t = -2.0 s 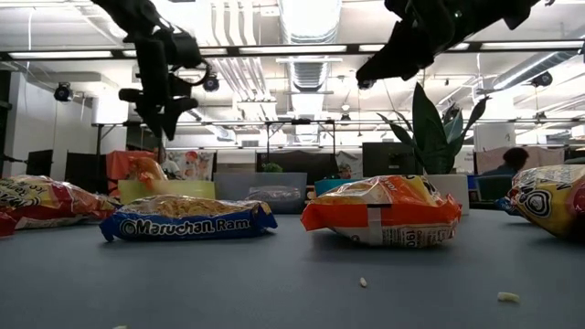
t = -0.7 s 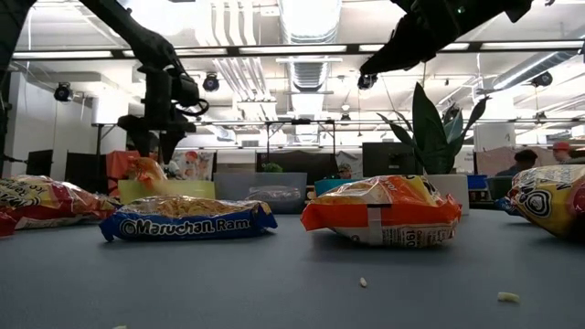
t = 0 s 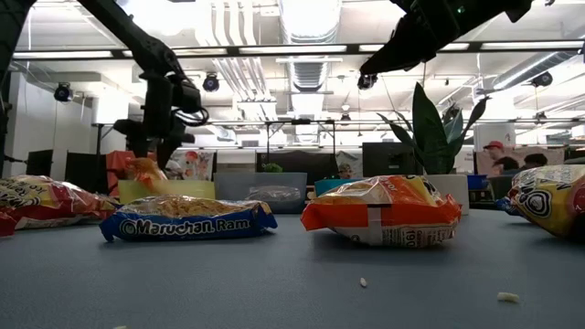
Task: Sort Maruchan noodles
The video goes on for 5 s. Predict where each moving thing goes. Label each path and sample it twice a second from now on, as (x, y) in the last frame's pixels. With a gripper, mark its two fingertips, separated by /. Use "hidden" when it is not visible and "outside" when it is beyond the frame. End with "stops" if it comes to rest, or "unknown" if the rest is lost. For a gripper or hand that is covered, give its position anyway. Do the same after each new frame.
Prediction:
orange ramen packet: (150, 178) (144, 179) (144, 180) (144, 180) (142, 183) stops
robot's left gripper: (143, 169)/(159, 172) (145, 173)/(150, 175) (146, 160)/(146, 160) (173, 159)/(173, 159) (157, 189)/(157, 189) (144, 192)/(144, 192) (170, 161)/(170, 161) (205, 132)/(205, 132) (193, 126)/(193, 126) (221, 124)/(221, 124) (230, 123)/(230, 123)
robot's right gripper: (361, 71)/(360, 72) (361, 71)/(360, 72) (361, 71)/(360, 72) (360, 70)/(359, 72) (359, 69)/(359, 71) (359, 69)/(359, 71) (359, 69)/(359, 71) (359, 69)/(358, 70) (359, 70)/(360, 74) (428, 123)/(429, 131) (541, 117)/(540, 123)

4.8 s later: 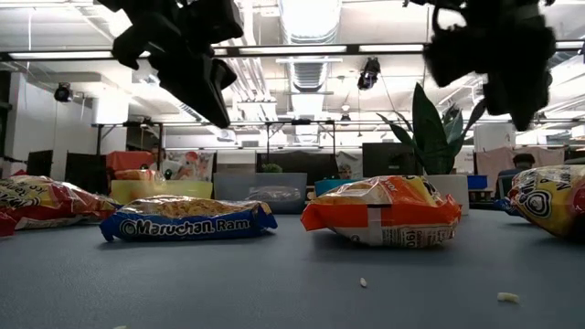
red and yellow roast beef ramen packet: (569, 202) (569, 202) (564, 204) (556, 206) (512, 192) (389, 149) (349, 142) (308, 135) (283, 130) (280, 125) (282, 110)
orange ramen packet: (382, 211) (382, 211) (382, 211) (382, 211) (379, 211) (367, 210) stops
robot's left gripper: (225, 126)/(225, 126) (230, 122)/(230, 122) (236, 126)/(236, 126) (243, 127)/(243, 127) (273, 105)/(273, 105) (295, 89)/(296, 82) (291, 108)/(296, 89) (278, 122)/(283, 105) (275, 127)/(278, 113) (276, 124)/(276, 119) (277, 110)/(277, 106)
robot's right gripper: (525, 121)/(526, 127) (561, 131)/(559, 142) (583, 167)/(560, 189) (551, 202)/(542, 210) (494, 181)/(494, 181) (384, 128)/(384, 128) (345, 136)/(345, 135) (307, 118)/(307, 117) (290, 100)/(290, 100) (285, 93)/(289, 91) (305, 35)/(309, 43)

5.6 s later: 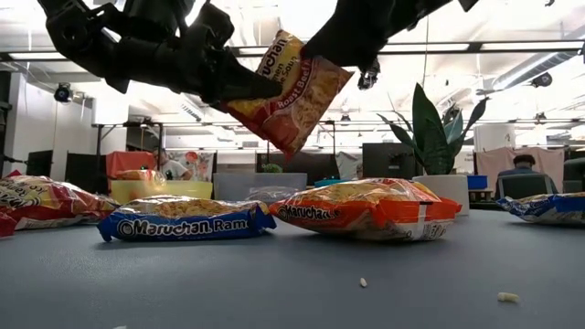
red and yellow roast beef ramen packet: (284, 92) (286, 92) (287, 92) (295, 102) (321, 98) (332, 106) (335, 129) (333, 162) (332, 169) stops
robot's left gripper: (280, 92)/(279, 89) (280, 91)/(279, 88) (280, 92)/(279, 88) (280, 96)/(279, 90) (263, 54)/(264, 51) (235, 8)/(238, 2) (225, 13)/(233, 11) (225, 14)/(233, 11) (226, 15)/(233, 13) (226, 17)/(233, 15) (226, 22)/(234, 20)
robot's right gripper: (302, 55)/(305, 66) (293, 57)/(293, 63) (293, 60)/(293, 62) (301, 68)/(301, 69) (312, 65)/(312, 66) (322, 79)/(322, 79) (337, 127)/(337, 127) (319, 154)/(319, 154) (319, 158)/(321, 158) (308, 143)/(319, 143) (330, 100)/(339, 101)

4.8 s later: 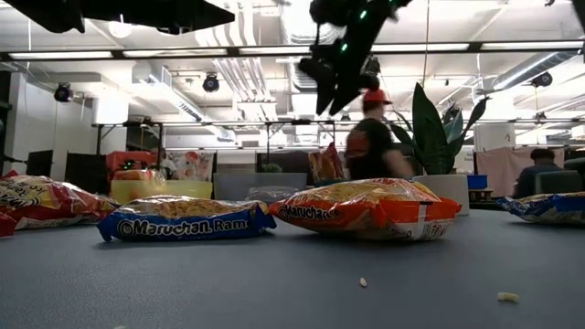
blue ramen packet: (105, 206) (105, 206) (105, 206) (105, 206) (106, 204) (112, 193) (111, 195) (106, 203) stops
robot's left gripper: (226, 19)/(233, 18) (227, 46)/(237, 43) (159, 143)/(172, 145) (115, 181)/(125, 191) (98, 194)/(108, 207) (104, 203)/(109, 208) (200, 182)/(200, 182) (158, 187)/(163, 191) (143, 200)/(151, 215) (146, 204)/(149, 212) (147, 205)/(149, 210)
robot's right gripper: (317, 114)/(328, 115) (346, 93)/(351, 99) (361, 62)/(363, 70) (353, 72)/(355, 79) (350, 81)/(353, 86) (350, 81)/(353, 86) (351, 82)/(353, 87) stops

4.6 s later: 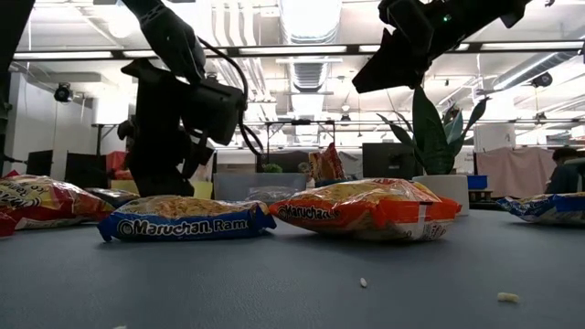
blue ramen packet: (106, 203) (108, 203) (163, 203) (217, 203) (234, 203) (233, 203) (233, 203) (233, 203) (235, 202) (237, 198) (243, 179)
robot's left gripper: (146, 204)/(149, 211) (147, 205)/(149, 210) (164, 199)/(164, 199) (238, 178)/(238, 179) (234, 159)/(229, 163) (204, 155)/(204, 153) (204, 164)/(211, 158) (207, 188)/(217, 186) (216, 203)/(227, 200) (223, 194)/(228, 192) (229, 173)/(232, 171)
robot's right gripper: (353, 85)/(356, 90) (353, 85)/(356, 90) (353, 85)/(356, 90) (353, 84)/(356, 91) (350, 88)/(356, 97) (337, 126)/(345, 134) stops

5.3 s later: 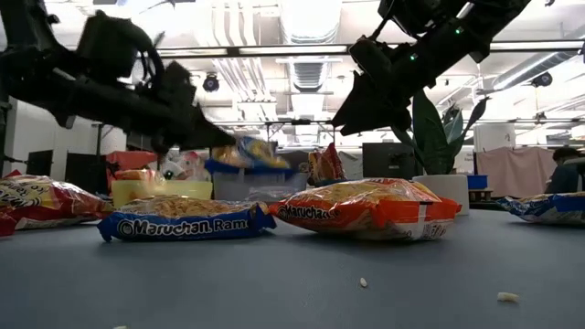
blue ramen packet: (249, 157) (239, 116) (245, 156) (233, 171) (234, 180) stops
robot's left gripper: (231, 142)/(234, 140) (221, 97)/(227, 98) (237, 130)/(242, 133) (229, 135)/(233, 140) (233, 144)/(236, 149) (230, 142)/(237, 152) (227, 97)/(239, 110) (244, 27)/(231, 15) (223, 78)/(223, 72) (214, 100)/(205, 84) (209, 165)/(199, 151)
robot's right gripper: (333, 126)/(340, 133) (333, 126)/(340, 133) (334, 128)/(341, 134) (336, 130)/(342, 136) (336, 130)/(342, 136) (336, 130)/(342, 136) (336, 130)/(343, 136) (343, 110)/(349, 126) (463, 162)/(470, 162) (451, 161)/(455, 162) (393, 140)/(389, 145)

